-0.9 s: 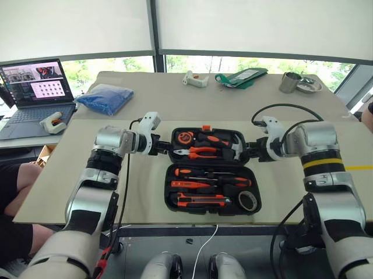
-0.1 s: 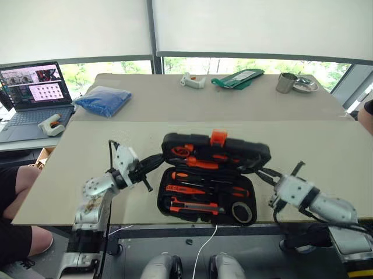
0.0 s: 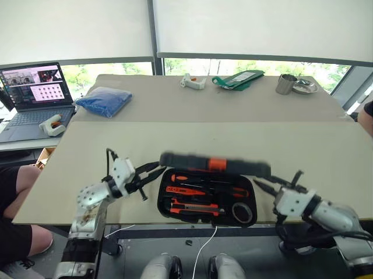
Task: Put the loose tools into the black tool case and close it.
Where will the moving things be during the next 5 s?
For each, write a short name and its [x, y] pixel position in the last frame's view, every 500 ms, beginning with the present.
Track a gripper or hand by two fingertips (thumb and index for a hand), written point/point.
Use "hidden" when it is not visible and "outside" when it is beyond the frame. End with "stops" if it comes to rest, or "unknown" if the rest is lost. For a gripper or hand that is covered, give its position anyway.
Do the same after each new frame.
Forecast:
black tool case with orange latch: [210, 189] [216, 198] [216, 199] [217, 188] [218, 177] [216, 168] [213, 169] [212, 169] stops
black smartphone: hidden hidden hidden hidden hidden [7, 125] [10, 132] [10, 134] [6, 137] [11, 134] [9, 135]
left gripper: [161, 163]/[167, 167] [153, 156]/[159, 171] [177, 161]/[177, 163] [193, 159]/[193, 161] [209, 157]/[209, 159] [223, 159]/[223, 161] [223, 165]/[222, 167] [221, 164]/[221, 166] stops
right gripper: [259, 176]/[253, 180] [283, 201]/[278, 210] [242, 238]/[242, 241] [247, 219]/[247, 221] [252, 200]/[252, 202] [254, 183]/[254, 185] [242, 181]/[242, 183] [235, 185]/[235, 186] [232, 180]/[232, 181] [230, 175]/[230, 177] [234, 181]/[234, 183]
human hand: outside outside outside outside outside [8, 125]/[14, 128] [7, 124]/[12, 129] outside outside [32, 223]/[42, 235] [23, 223]/[37, 232]

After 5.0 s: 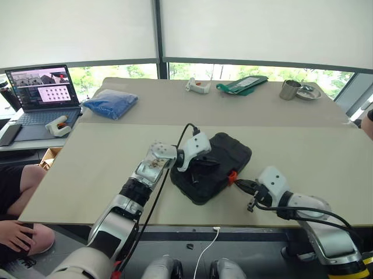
black tool case with orange latch: [210, 169] [203, 167] [196, 166] [195, 166] [199, 167] [200, 167] [199, 167] [198, 167] [196, 166] [195, 166] [193, 166]
black smartphone: [9, 135] [3, 139] [0, 140] [0, 140] [1, 140] [1, 139] [1, 139] hidden hidden hidden hidden
left gripper: [220, 163]/[219, 165] [213, 162]/[213, 164] [211, 161]/[211, 163] [212, 161]/[211, 164] [214, 162]/[214, 164] [215, 162]/[214, 164] [214, 162]/[213, 164] [212, 162]/[212, 164] [211, 162]/[210, 164] stops
right gripper: [234, 181]/[234, 183] [228, 175]/[228, 177] [223, 174]/[223, 176] [215, 180]/[215, 182] [218, 185]/[218, 186] [226, 181]/[226, 183] [223, 181]/[223, 183] [221, 180]/[221, 182] [219, 180]/[219, 182] [217, 180]/[217, 181] [215, 178]/[215, 180]

